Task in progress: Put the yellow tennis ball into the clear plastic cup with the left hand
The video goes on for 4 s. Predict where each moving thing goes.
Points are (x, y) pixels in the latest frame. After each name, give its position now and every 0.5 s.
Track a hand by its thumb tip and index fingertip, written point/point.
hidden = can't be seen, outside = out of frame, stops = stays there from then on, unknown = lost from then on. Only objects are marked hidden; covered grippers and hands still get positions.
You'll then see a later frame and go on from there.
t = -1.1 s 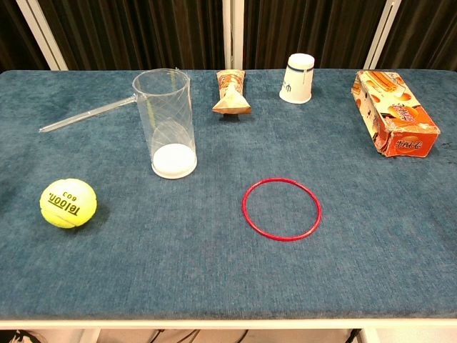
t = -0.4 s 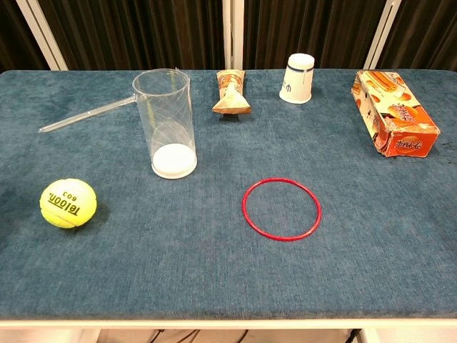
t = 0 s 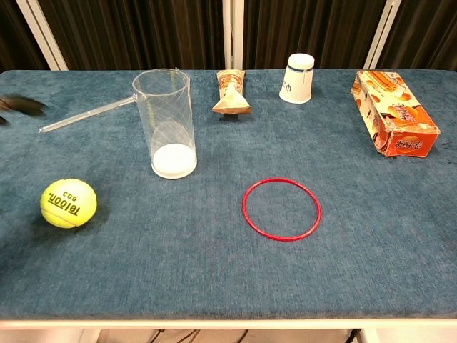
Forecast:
yellow tennis ball: (69, 204) (69, 204) (65, 208) (65, 136) (64, 30) (131, 49) (145, 73) (168, 152) (167, 150)
left hand: (9, 123)/(45, 109) (54, 239)/(96, 174) (67, 234)/(93, 192) (72, 165)/(88, 118) (73, 61)/(80, 6) (139, 78)/(145, 21) (145, 82)/(155, 25) (144, 80)/(165, 25) outside

